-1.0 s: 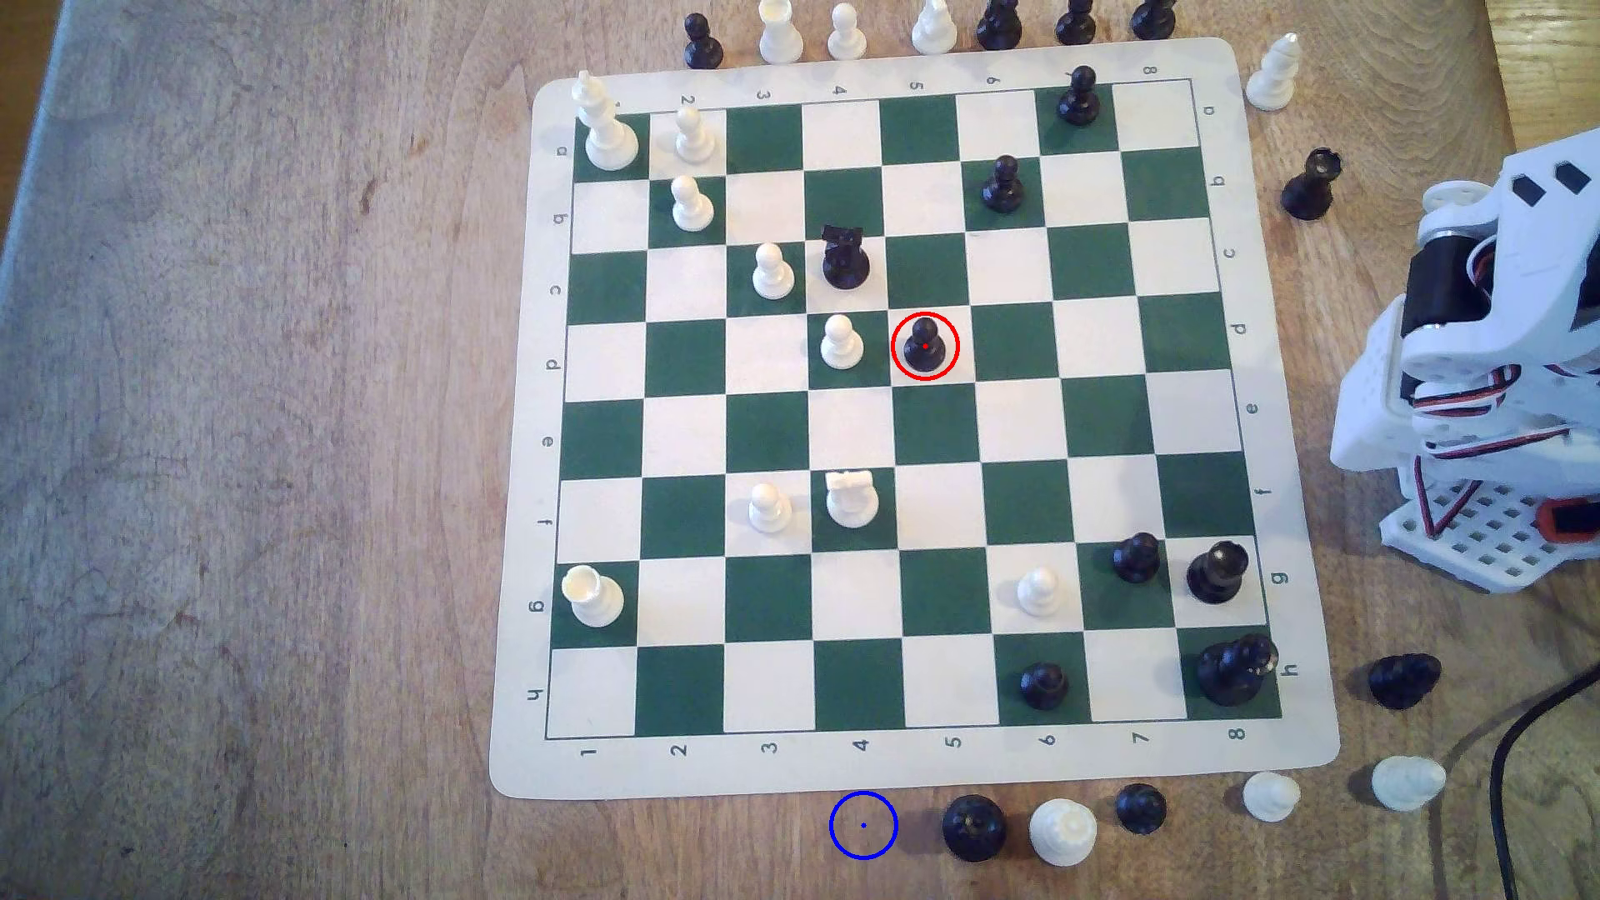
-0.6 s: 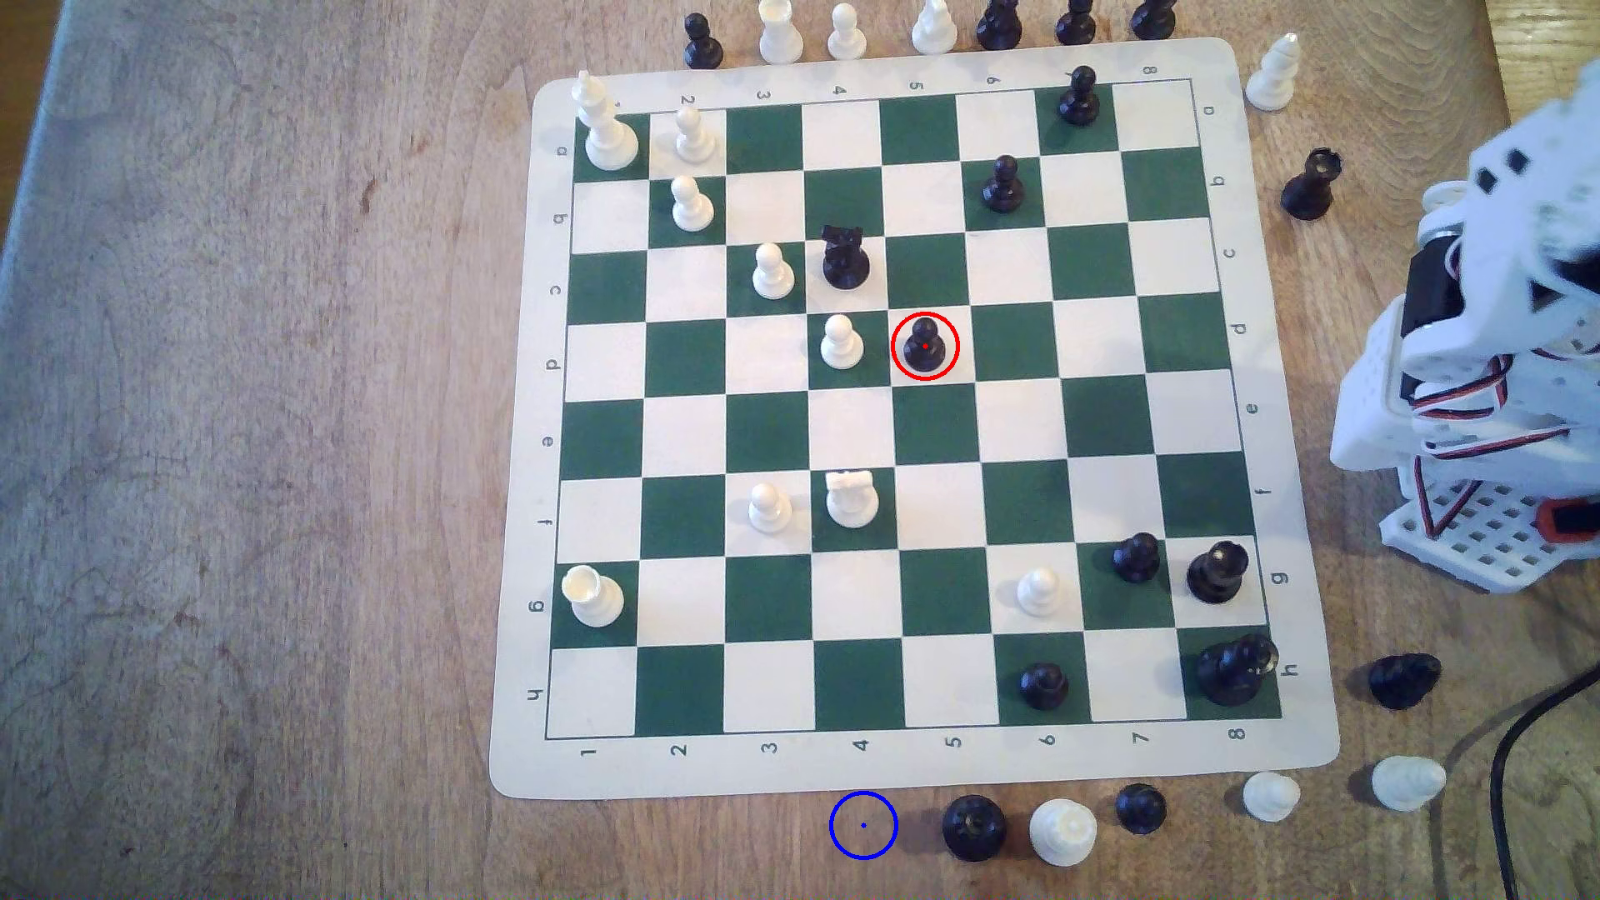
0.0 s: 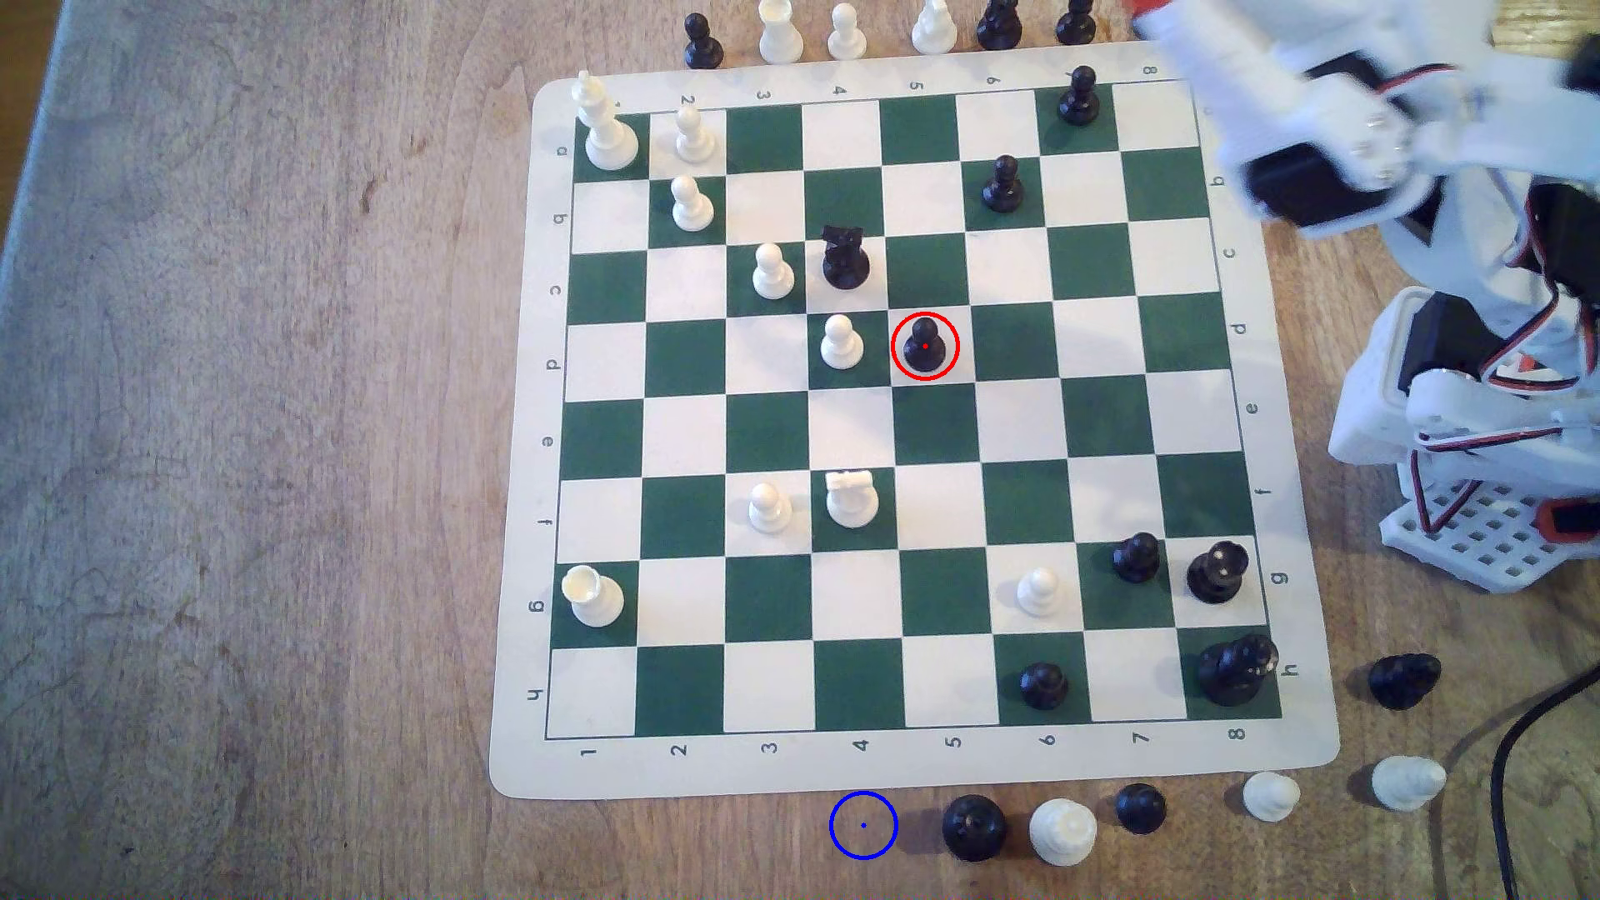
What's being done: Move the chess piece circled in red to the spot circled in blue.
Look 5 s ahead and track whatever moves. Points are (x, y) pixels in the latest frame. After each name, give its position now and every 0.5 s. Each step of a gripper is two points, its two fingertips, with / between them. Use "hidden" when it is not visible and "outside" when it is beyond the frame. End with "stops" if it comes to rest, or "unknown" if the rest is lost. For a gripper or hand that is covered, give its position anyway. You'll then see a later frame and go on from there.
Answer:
gripper: outside (1001, 237)/(1002, 237) (980, 308)/(1015, 322) (966, 326)/(1021, 339) (955, 327)/(1006, 338) (940, 351)/(985, 359) (909, 345)/(945, 352) (894, 331)/(924, 339) (892, 344)/(919, 349) (902, 346)/(917, 349) (936, 349)/(951, 351)

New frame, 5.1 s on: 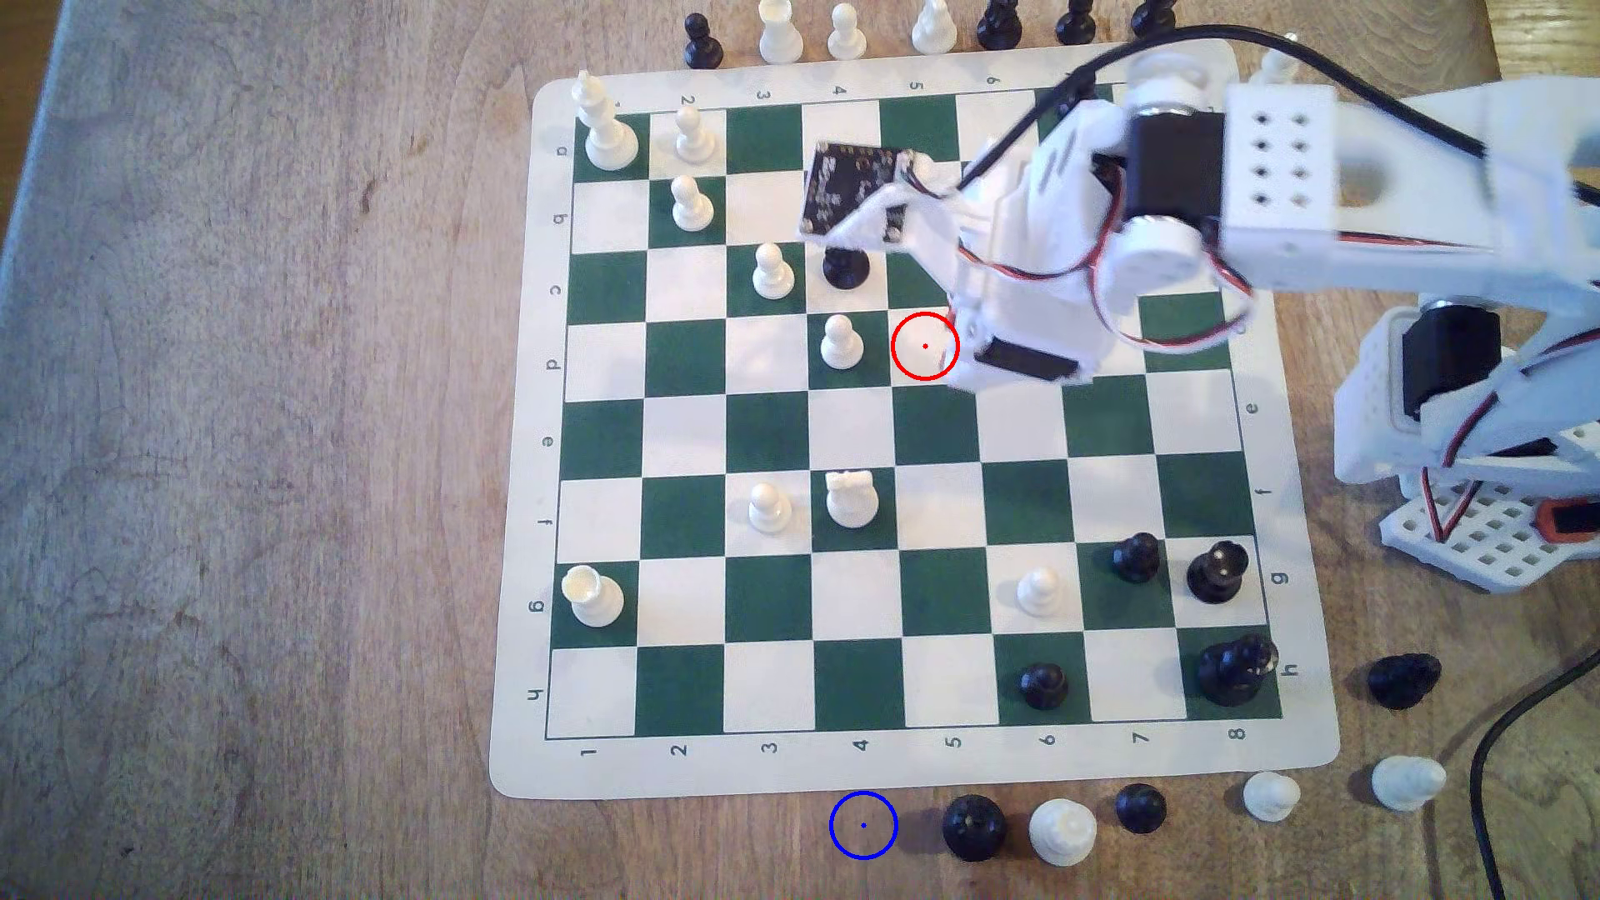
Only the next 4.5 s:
gripper: (939, 365)/(955, 367) (919, 524)/(935, 521) (898, 716)/(913, 708) (871, 843)/(884, 833) (860, 872)/(874, 861) (858, 875)/(871, 864) (865, 858)/(878, 847) (877, 845)/(890, 835) (870, 845)/(910, 811) (909, 789)/(953, 756)

